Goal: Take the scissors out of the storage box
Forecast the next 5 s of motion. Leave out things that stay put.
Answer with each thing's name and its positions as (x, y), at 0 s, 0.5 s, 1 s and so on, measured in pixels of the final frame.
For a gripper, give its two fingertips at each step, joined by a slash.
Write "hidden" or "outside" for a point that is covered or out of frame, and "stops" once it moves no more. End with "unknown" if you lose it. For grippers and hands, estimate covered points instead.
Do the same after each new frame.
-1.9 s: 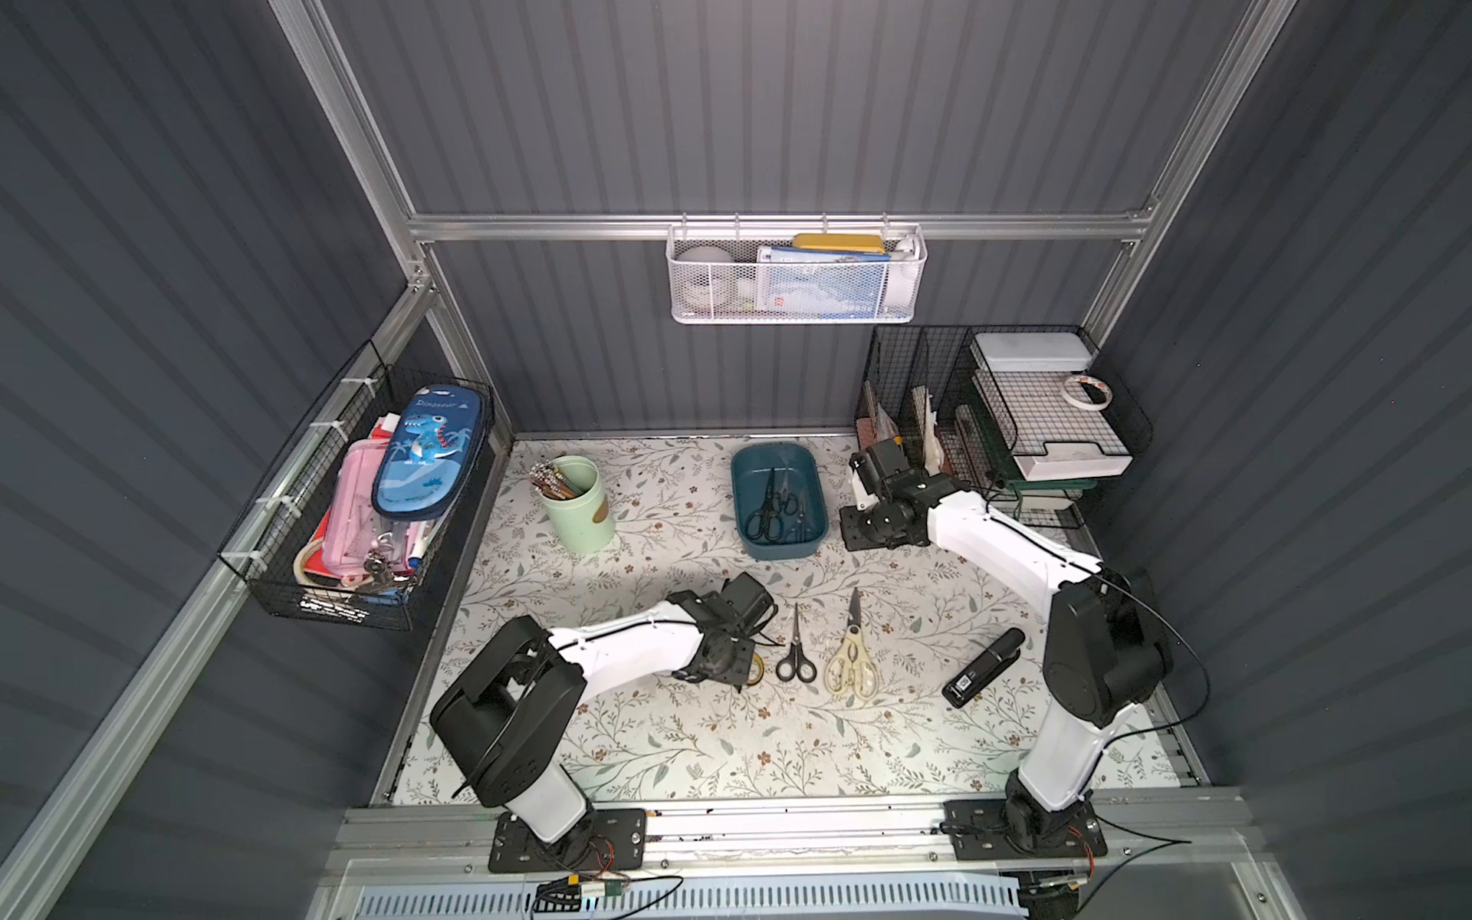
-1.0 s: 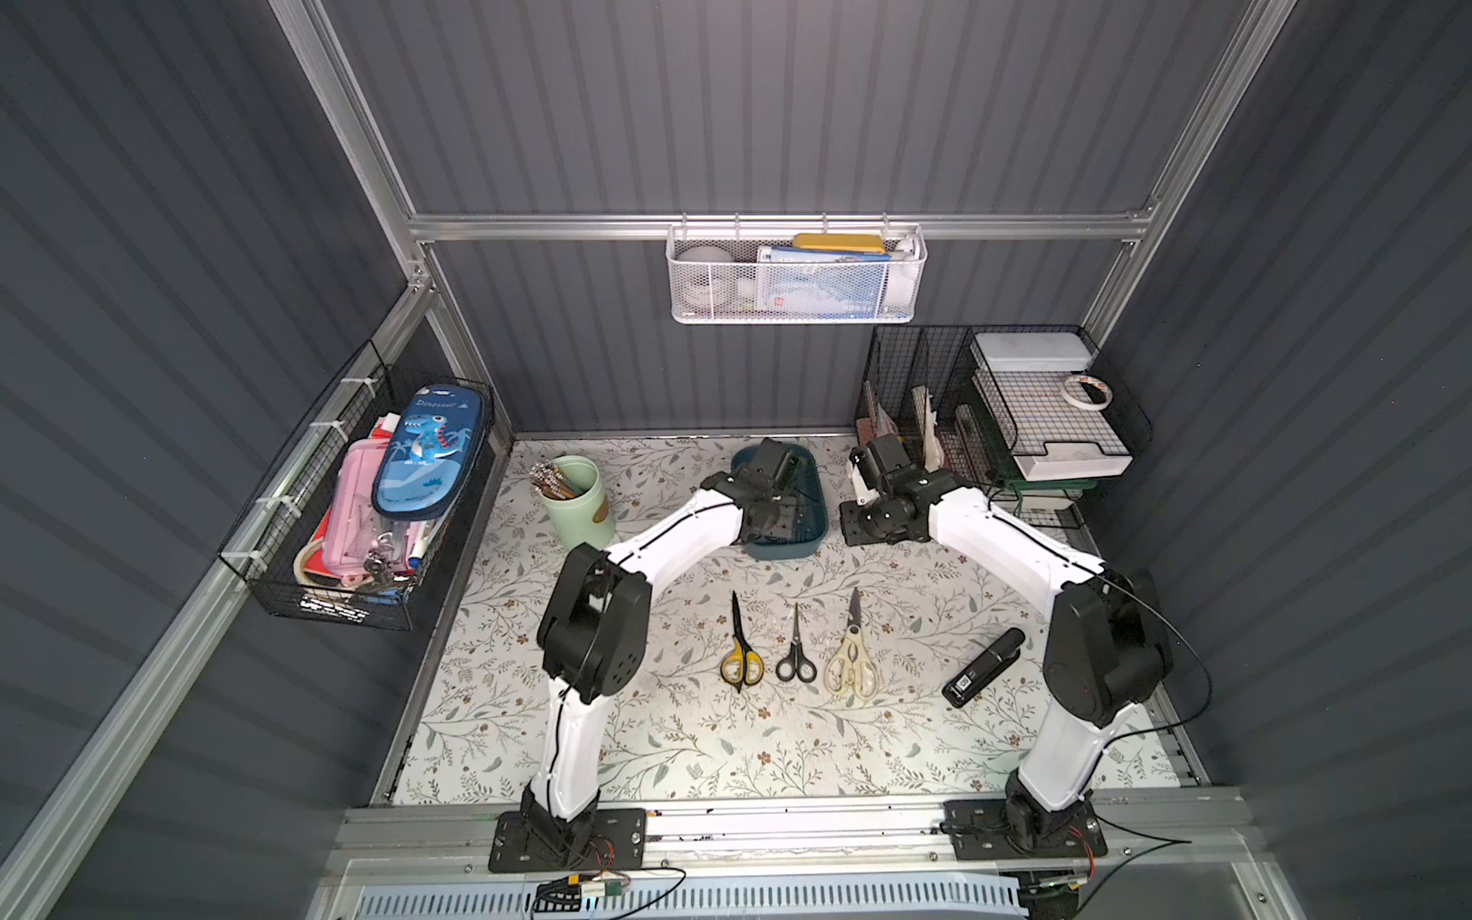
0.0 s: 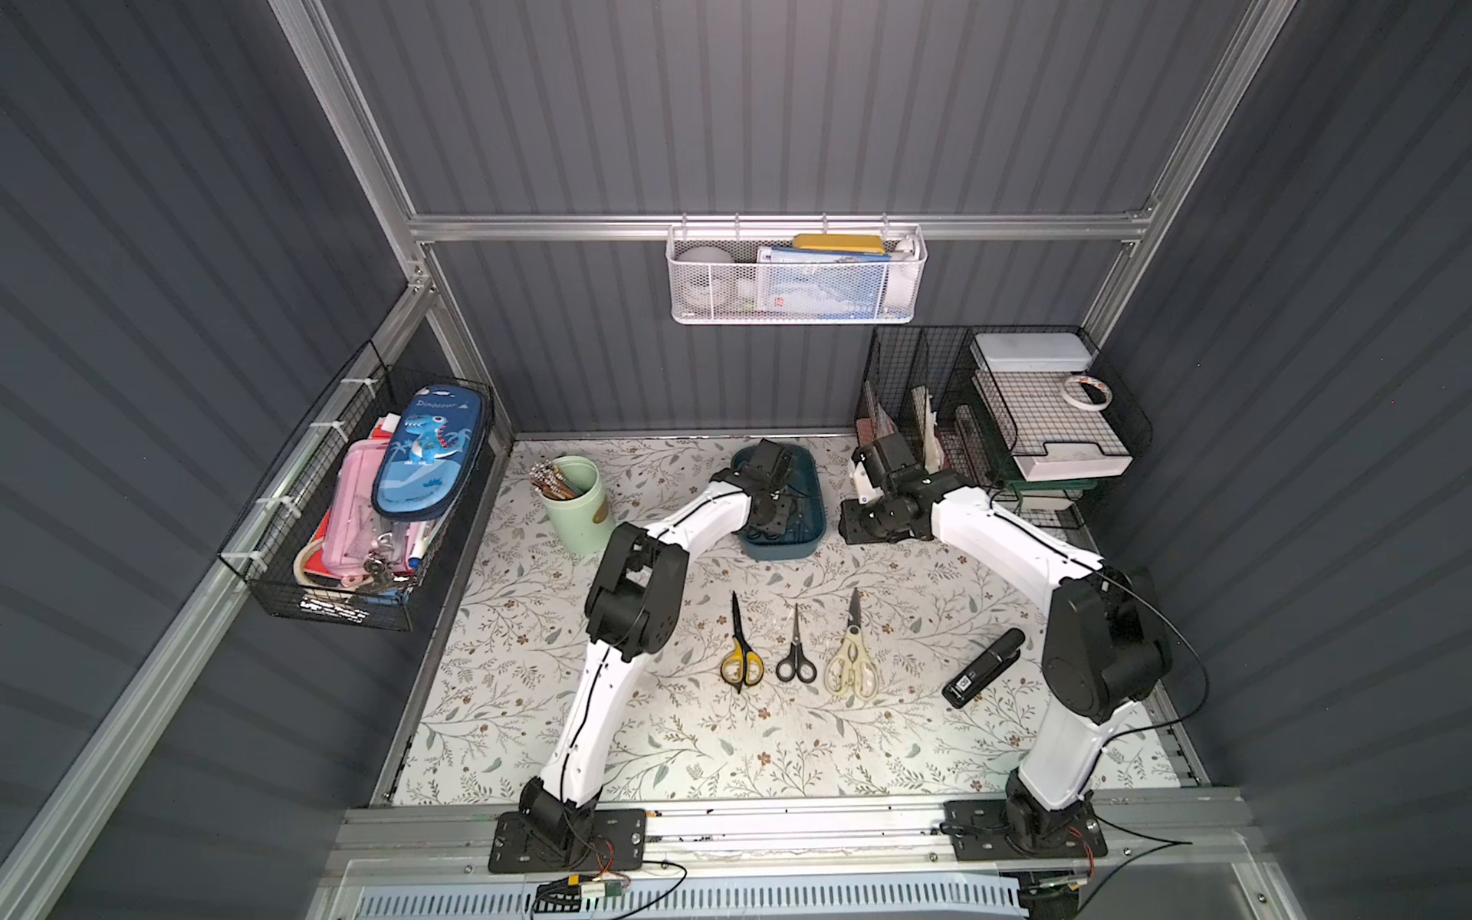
large black scissors: hidden hidden hidden (765, 487) (757, 458) (715, 509) (692, 583) (687, 621) (685, 642) stops
robot's left gripper: (759, 515)/(774, 518) (762, 512)/(778, 516) (764, 512)/(773, 515) (765, 494)/(774, 496) (755, 460)/(765, 462) (700, 533)/(710, 534) (673, 610)/(684, 610) (677, 652)/(687, 650) (676, 657)/(687, 656) (673, 657)/(694, 656) (706, 553)/(734, 550)
robot's right gripper: (840, 530)/(859, 530) (839, 530)/(857, 531) (838, 530)/(857, 531) (838, 530)/(857, 531) (837, 530)/(856, 530) (825, 521)/(844, 522) (807, 528)/(826, 527) (806, 536)/(824, 535) (806, 544)/(824, 543) (808, 543)/(827, 542) (816, 529)/(835, 528)

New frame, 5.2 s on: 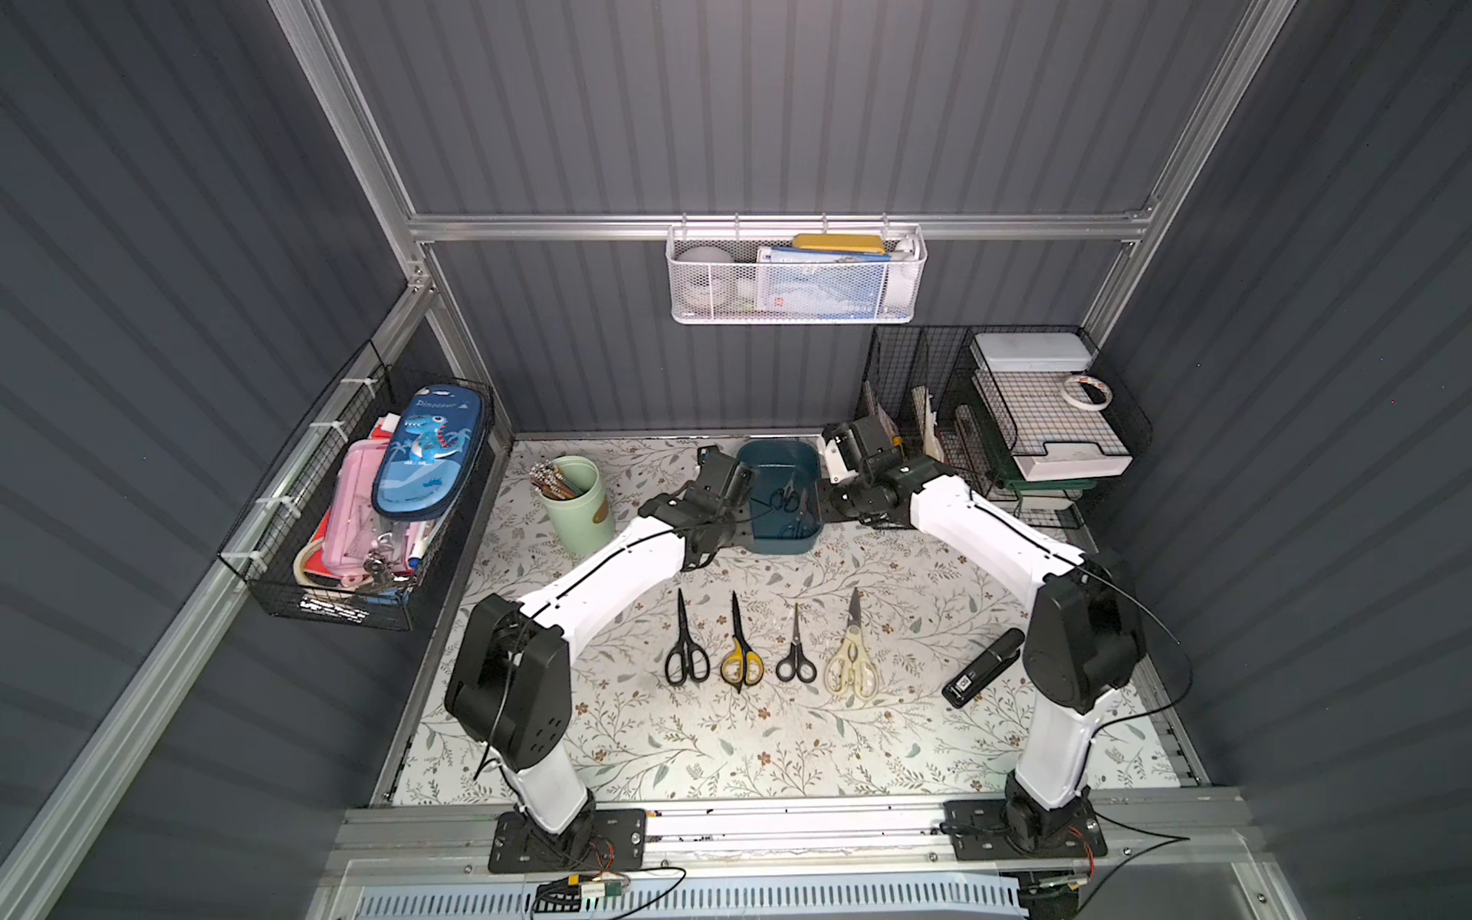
robot's left gripper: (712, 522)/(738, 519) (689, 479)/(714, 475) (697, 478)/(722, 475) (700, 486)/(724, 483) (700, 486)/(724, 483) (700, 485)/(724, 482) (700, 485)/(724, 482) (701, 482)/(724, 479) (700, 477)/(724, 474) stops
robot's right gripper: (807, 507)/(825, 507) (767, 487)/(784, 488) (772, 500)/(789, 502) (780, 501)/(796, 504) (786, 501)/(801, 502) (776, 492)/(791, 492) (778, 505)/(792, 506) (788, 518)/(799, 517) (789, 519)/(794, 519) (793, 517)/(794, 517) (795, 489)/(799, 489)

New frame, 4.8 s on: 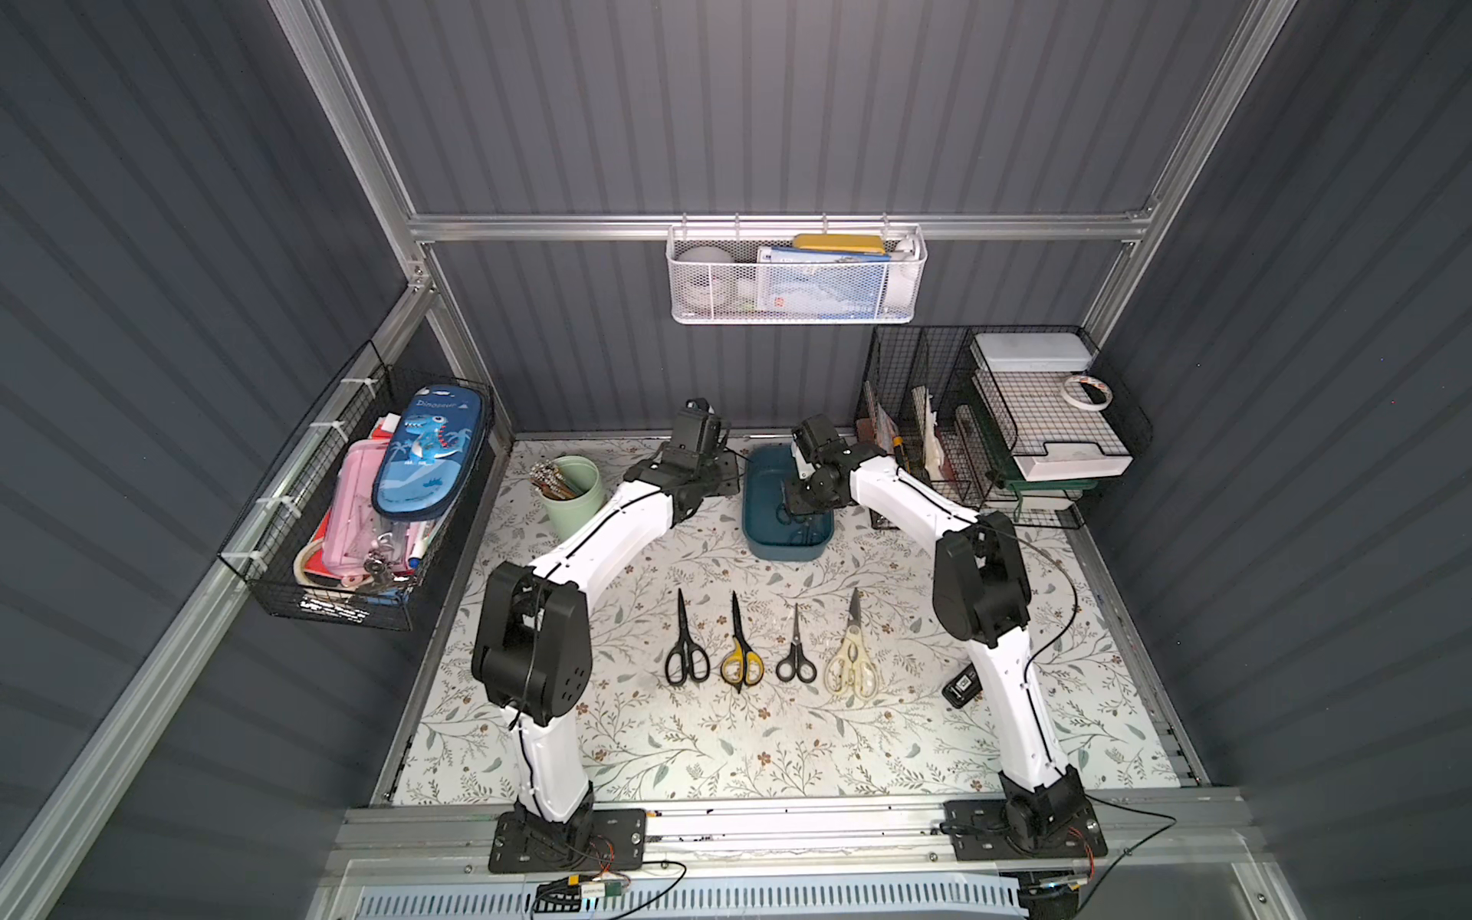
small black-handled scissors: (794, 506) (794, 506) (794, 506) (794, 508) (793, 503) (787, 483) (781, 483) (778, 485) (775, 488) (768, 488) (681, 511)
robot's left gripper: (705, 470)/(729, 468) (705, 470)/(729, 468) (705, 471)/(729, 469) (706, 469)/(730, 468) (706, 469)/(730, 468) (747, 461)/(771, 461) (769, 474)/(791, 474) (758, 480)/(780, 479) (758, 493)/(776, 492) (765, 492)/(768, 492) (681, 523)/(684, 522)

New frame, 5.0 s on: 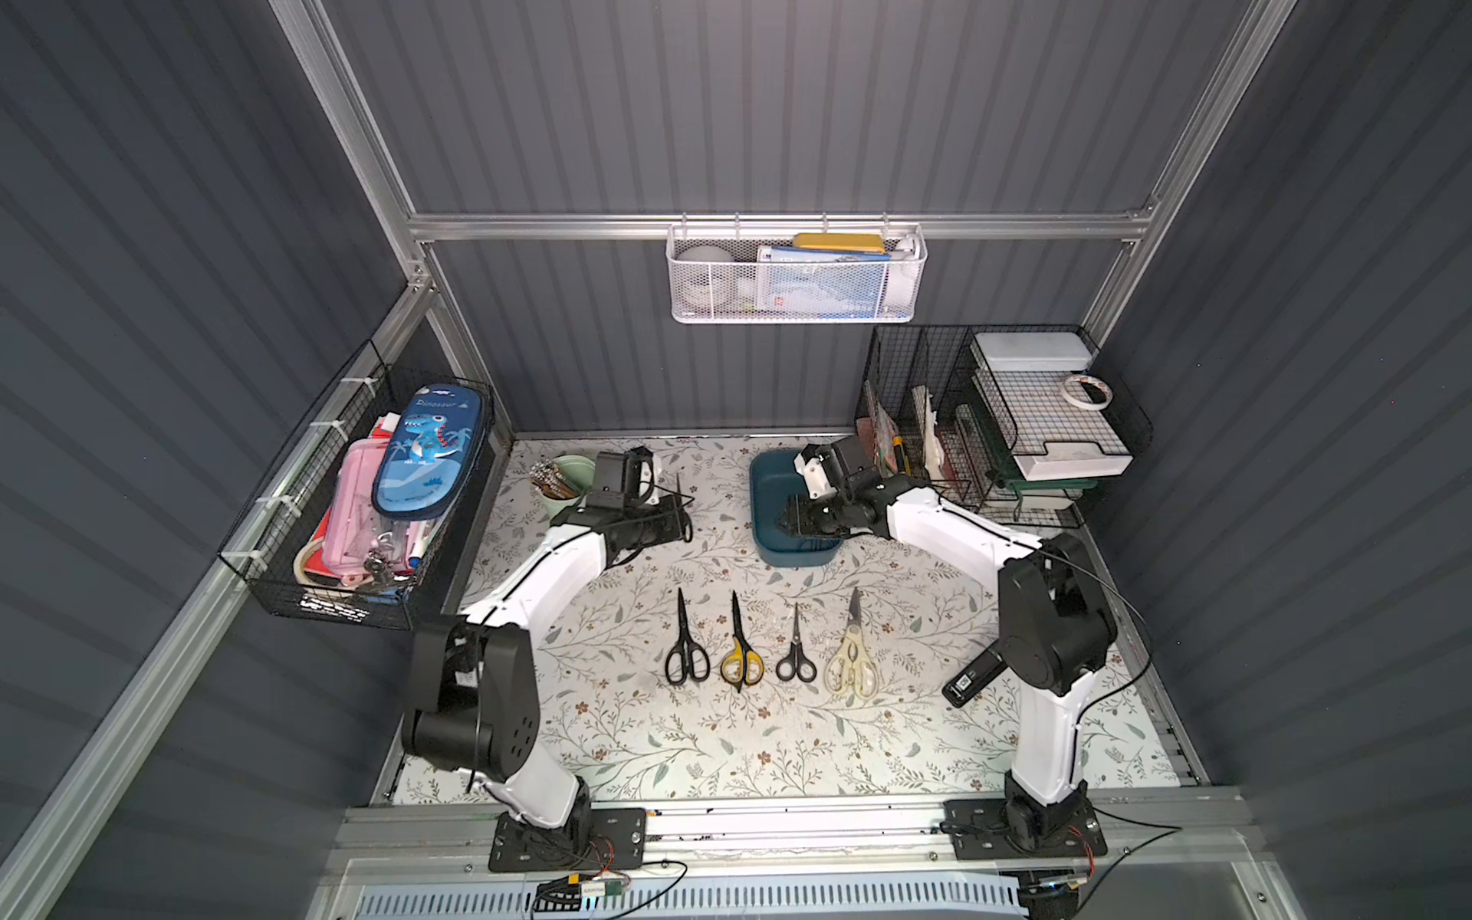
small black-handled scissors: (681, 511) (653, 598) (646, 628) (644, 642) stops
robot's left gripper: (681, 523)/(685, 522) (648, 608)/(652, 607) (643, 632)/(647, 631) (640, 644)/(648, 642) (628, 648)/(647, 644) (607, 602)/(628, 599) (659, 486)/(680, 484) (686, 489)/(707, 487) stops
robot's right gripper: (775, 524)/(797, 527) (769, 535)/(791, 537) (751, 542)/(774, 542) (750, 539)/(772, 539) (750, 539)/(773, 539) (756, 535)/(779, 535) (791, 498)/(815, 499) (788, 529)/(811, 529) (787, 531)/(808, 532) (784, 526)/(803, 529) (786, 495)/(806, 496)

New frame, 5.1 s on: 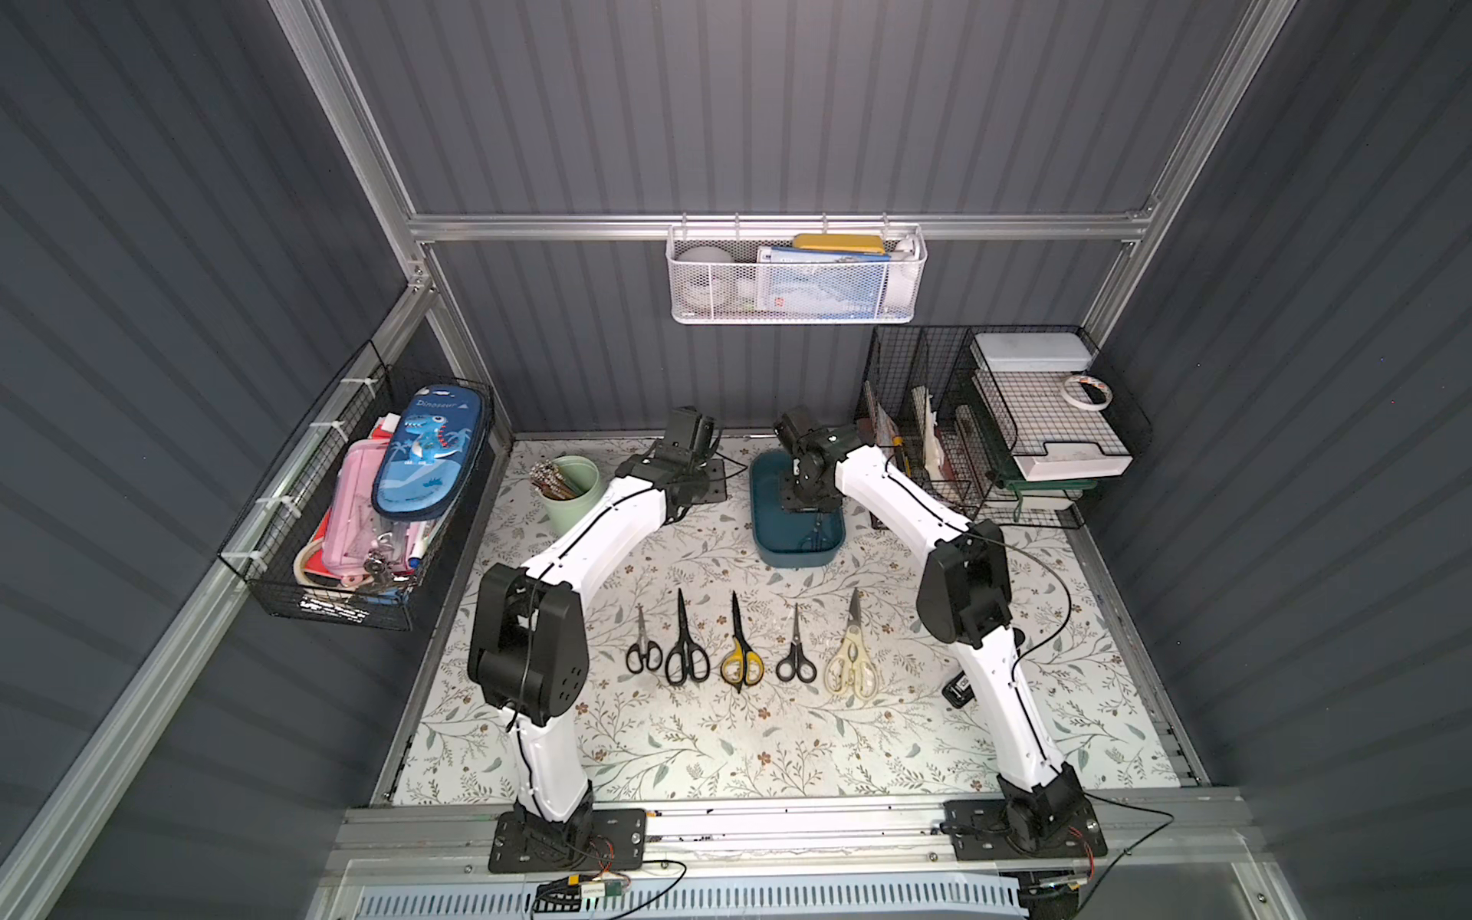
blue-handled scissors: (817, 520) (817, 520) (814, 521) (812, 522) (812, 522) (811, 522) (809, 521) (805, 518) (802, 512) (800, 500) (797, 491)
robot's left gripper: (691, 482)/(711, 481) (691, 483)/(712, 481) (691, 483)/(712, 481) (691, 483)/(711, 482) (693, 480)/(713, 479) (693, 480)/(713, 479) (693, 480)/(713, 479) (694, 480)/(714, 480) (740, 488)/(760, 490) (777, 514)/(794, 519) (780, 510)/(796, 514)
robot's right gripper: (789, 507)/(809, 508) (795, 538)/(814, 539) (788, 527)/(801, 530) (783, 526)/(794, 528) (802, 509)/(818, 510) (803, 522)/(819, 524) (800, 524)/(806, 525) (798, 519)/(804, 521) (799, 498)/(804, 499) (802, 485)/(808, 486) (794, 478)/(800, 480)

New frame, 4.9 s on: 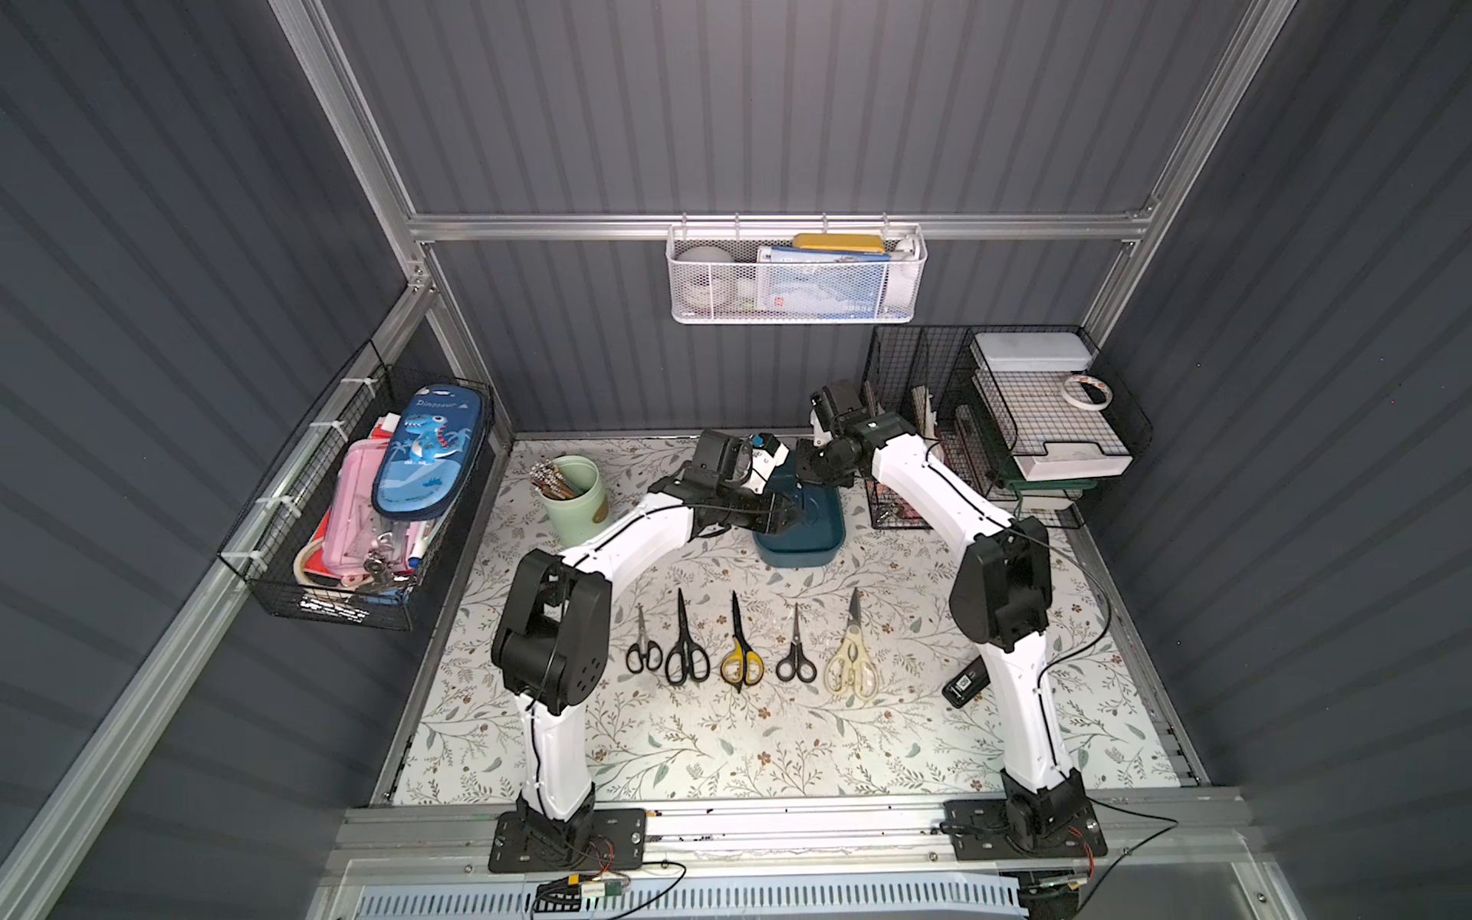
blue-handled scissors: (798, 490) (795, 492) (787, 492) (772, 496) (720, 520) (633, 559) hidden hidden (612, 639) stops
robot's left gripper: (783, 512)/(800, 516) (766, 505)/(782, 508) (770, 516)/(785, 518) (773, 520)/(776, 520) (706, 540)/(709, 540) (614, 582)/(618, 581) (572, 612)/(577, 612) (588, 630)/(592, 630) (610, 646)/(614, 648) (608, 656)/(621, 659) (603, 617)/(628, 618)
robot's right gripper: (796, 476)/(802, 478) (794, 482)/(800, 484) (787, 477)/(792, 479) (778, 477)/(783, 479) (786, 484)/(804, 489) (783, 481)/(802, 486) (774, 513)/(792, 518) (756, 517)/(774, 520) stops

